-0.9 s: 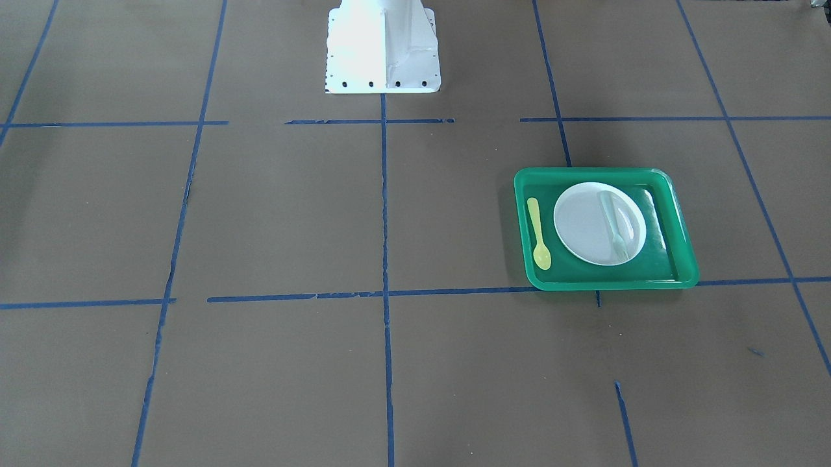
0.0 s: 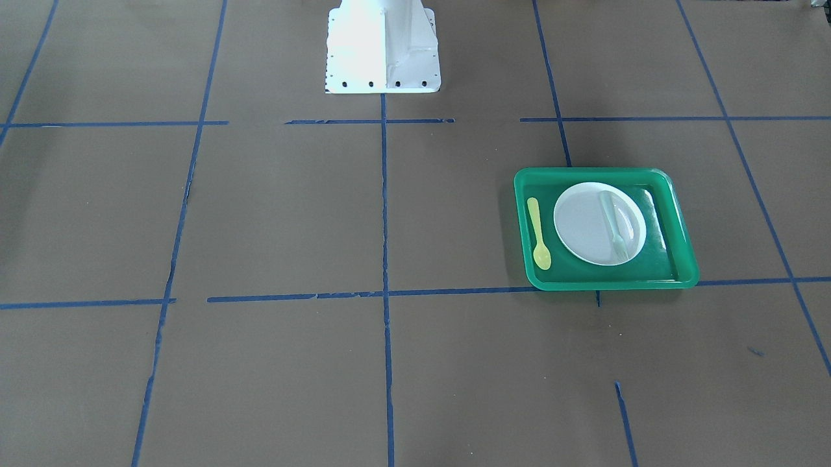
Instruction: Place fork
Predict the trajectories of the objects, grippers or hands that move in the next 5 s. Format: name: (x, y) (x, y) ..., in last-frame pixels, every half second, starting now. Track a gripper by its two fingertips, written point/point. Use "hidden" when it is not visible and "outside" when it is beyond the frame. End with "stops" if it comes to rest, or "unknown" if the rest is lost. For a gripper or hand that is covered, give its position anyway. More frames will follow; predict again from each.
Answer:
pale green plastic fork: (613, 224) (613, 224) (613, 224) (613, 224) (613, 224) (613, 224) (613, 224) (613, 224) (613, 225) (619, 228) (646, 226)
robot's left gripper: outside outside (801, 196)/(757, 184) (715, 214)/(672, 209) (640, 222)/(599, 219) (628, 224)/(590, 223) (624, 226)/(598, 226) (623, 228)/(602, 227) (616, 228)/(609, 228) (618, 228)/(611, 228) (650, 226)/(643, 225)

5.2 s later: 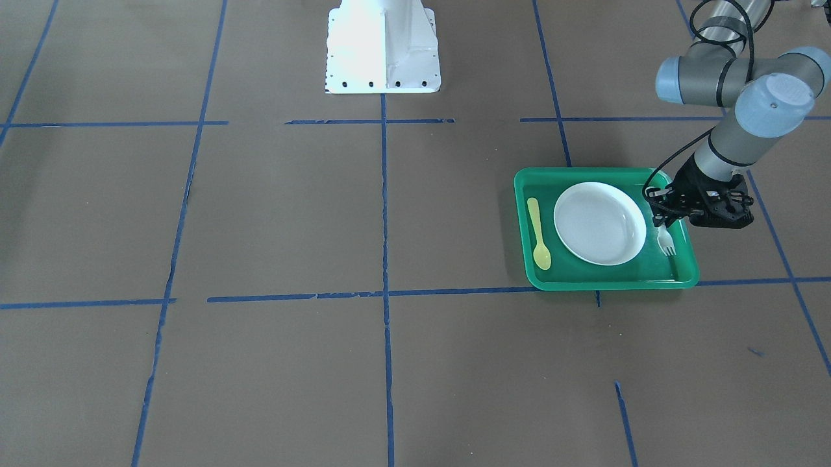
robot's left gripper: (663, 223)/(656, 223) (668, 222)/(661, 222) (666, 225)/(660, 225) (664, 227)/(657, 227) (664, 231)/(656, 231) (678, 230)/(640, 229) (694, 231)/(652, 228) (777, 232)/(729, 227) outside outside outside

